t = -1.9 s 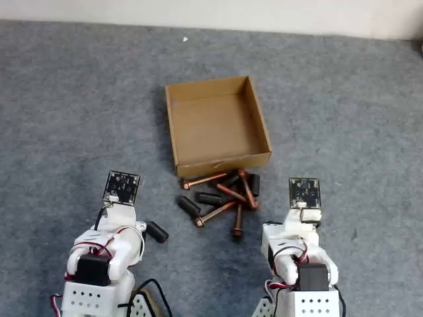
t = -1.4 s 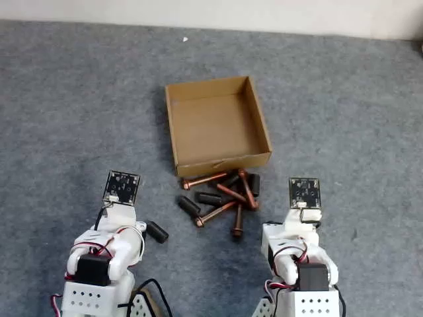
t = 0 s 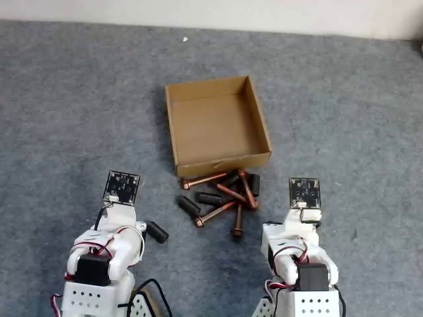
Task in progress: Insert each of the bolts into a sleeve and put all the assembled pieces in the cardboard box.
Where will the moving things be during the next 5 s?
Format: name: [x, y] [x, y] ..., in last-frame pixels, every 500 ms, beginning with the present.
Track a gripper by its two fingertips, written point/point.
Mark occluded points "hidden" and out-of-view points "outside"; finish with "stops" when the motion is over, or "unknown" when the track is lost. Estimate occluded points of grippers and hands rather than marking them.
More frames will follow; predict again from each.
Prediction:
left gripper: [119, 225]/[126, 226] [116, 224]/[122, 225] [112, 222]/[119, 223] [111, 221]/[118, 222] [111, 221]/[118, 222] [111, 221]/[118, 222] [111, 221]/[118, 222] [111, 221]/[118, 222] [111, 221]/[118, 222] [129, 216]/[135, 218] [156, 209]/[161, 213]
right gripper: [286, 226]/[292, 226] [281, 207]/[292, 206] [267, 192]/[285, 190] [254, 184]/[277, 181] [250, 184]/[271, 181] [247, 185]/[264, 183] [252, 187]/[264, 185] [263, 190]/[275, 188] [264, 195]/[275, 193] [280, 196]/[292, 195] [305, 194]/[316, 197]

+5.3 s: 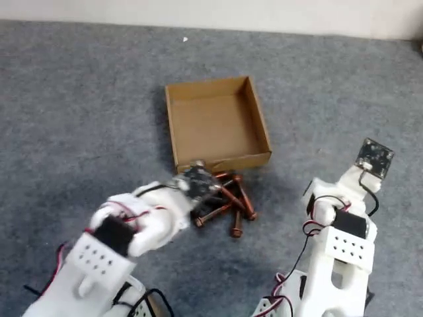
black sleeve: [189, 206] hidden hidden hidden hidden hidden hidden hidden hidden [186, 198] [186, 198]
copper bolt: [215, 213] hidden hidden hidden hidden hidden hidden hidden hidden [121, 191] [125, 193]
copper bolt: [238, 202] [238, 202] [238, 202] [248, 205] [252, 205] stops
copper bolt: [245, 195] [245, 195] [245, 195] [254, 193] stops
left gripper: [171, 205]/[174, 210] [203, 199]/[206, 214] [213, 197]/[213, 215] [219, 200]/[219, 217] [215, 198]/[215, 217] [208, 201]/[214, 217] [210, 206]/[214, 215] [192, 194]/[198, 199] [152, 193]/[159, 191] [117, 193]/[123, 187] [113, 187]/[121, 190]
right gripper: [319, 193]/[329, 197] [329, 195]/[338, 201] [332, 197]/[342, 203] [332, 197]/[342, 203] [332, 197]/[342, 203] [332, 197]/[342, 203] [332, 197]/[342, 203] [332, 197]/[342, 203] [333, 194]/[343, 201] stops

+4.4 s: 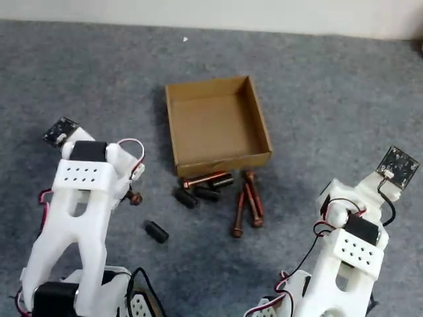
black sleeve: hidden hidden hidden hidden hidden hidden hidden hidden [271, 161] [209, 168] [191, 178]
copper bolt: [120, 191] [124, 193] [128, 194] [131, 195] [131, 195] [131, 193] [132, 189] hidden hidden [106, 134] [165, 152]
left gripper: [118, 194]/[123, 187] [113, 189]/[121, 189] [109, 183]/[119, 192] [109, 179]/[119, 196] [124, 184]/[128, 204] [135, 187]/[134, 204] [134, 181]/[134, 190] [124, 170]/[128, 176] [112, 155]/[121, 157] [98, 131]/[112, 125] [153, 145]/[167, 141]
right gripper: [334, 192]/[344, 199] [334, 192]/[344, 199] [334, 192]/[344, 198] [334, 191]/[344, 198] [334, 191]/[344, 198] [334, 191]/[344, 197] [332, 190]/[342, 197] [313, 175]/[325, 178] [264, 159]/[278, 155] [200, 170]/[216, 162] [182, 180]/[198, 171]

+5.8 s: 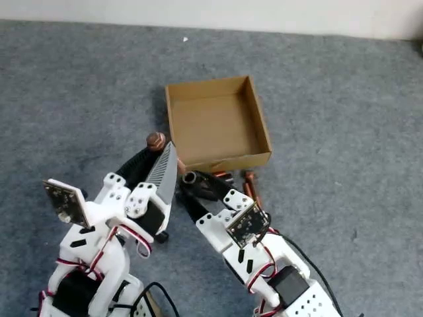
black sleeve: [190, 179] [192, 181] [195, 182] [200, 183] [208, 180] [225, 177] [226, 170] hidden hidden hidden [221, 143]
copper bolt: [167, 153] [176, 162] [185, 169] [194, 176] [207, 177] [225, 172] [226, 160] [229, 137] [228, 129] [222, 130] [217, 131]
left gripper: [157, 146]/[171, 141] [165, 154]/[180, 150] [168, 161]/[189, 160] [167, 169]/[197, 171] [151, 170]/[183, 171] [110, 173]/[114, 173] [98, 172]/[103, 172] [98, 172]/[103, 172] [93, 172]/[98, 172] [85, 172]/[90, 172] [76, 172]/[81, 172]
right gripper: [181, 181]/[197, 172] [183, 184]/[198, 175] [187, 185]/[201, 175] [192, 184]/[205, 174] [199, 181]/[214, 170] [217, 177]/[233, 169] [218, 167]/[234, 162] [223, 146]/[237, 142] [216, 152]/[229, 146] [200, 175]/[213, 167] [184, 198]/[197, 187]

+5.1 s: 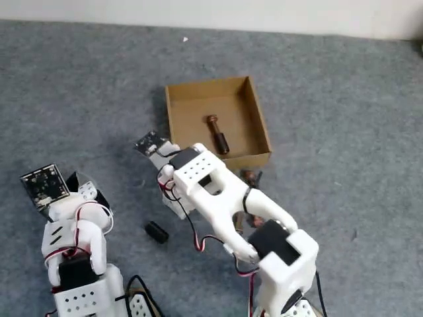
black sleeve: [221, 143] hidden hidden [184, 157] stops
black sleeve: hidden hidden hidden hidden [299, 169] [317, 170] [334, 171] [345, 172] stops
copper bolt: [216, 131] [195, 141] [182, 146] stops
copper bolt: [239, 216] [239, 216] hidden [239, 216] [239, 216] [239, 216] [239, 216] [227, 210] [198, 196] [169, 183] [149, 193]
left gripper: [75, 172]/[79, 172] [75, 172]/[79, 172] [75, 172]/[79, 172] [81, 176]/[86, 176] [117, 193]/[123, 194] [160, 200]/[170, 202] [204, 207]/[217, 210] [220, 206]/[234, 209] [192, 196]/[203, 194] [165, 185]/[172, 180] [146, 197]/[149, 190]
right gripper: [180, 203]/[194, 192] [181, 201]/[193, 192] [190, 182]/[201, 175] [250, 167]/[262, 163] [292, 172]/[305, 173] [309, 172]/[322, 176] [326, 172]/[339, 178] [336, 173]/[349, 180] stops

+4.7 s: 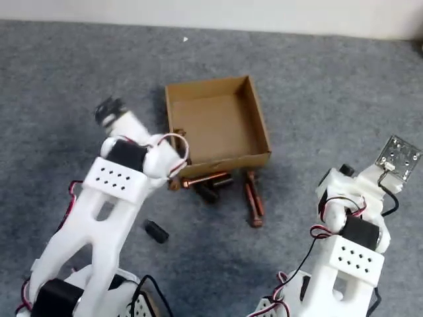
black sleeve: [344, 174] [344, 172] [344, 172] [344, 172] [344, 171] [344, 171] [344, 171] [344, 171] [344, 171] [342, 176] [315, 164]
copper bolt: [157, 177] [148, 195] [150, 198] [154, 198] [154, 198] [154, 198] [154, 198] hidden hidden hidden [152, 156]
left gripper: [154, 181]/[159, 174] [145, 199]/[149, 191] [143, 204]/[148, 190] [135, 203]/[152, 185] [128, 193]/[153, 192] [139, 188]/[150, 209] [151, 190]/[155, 214] [155, 190]/[157, 207] [159, 190]/[159, 200] [151, 184]/[155, 192] [147, 158]/[157, 159]
right gripper: [335, 175]/[348, 182] [336, 173]/[348, 180] [336, 172]/[348, 180] [336, 172]/[348, 180] [336, 172]/[348, 179] [336, 172]/[348, 179] [336, 172]/[348, 179] [336, 172]/[348, 179] [336, 172]/[348, 179] [334, 176]/[346, 183] [306, 162]/[320, 168]

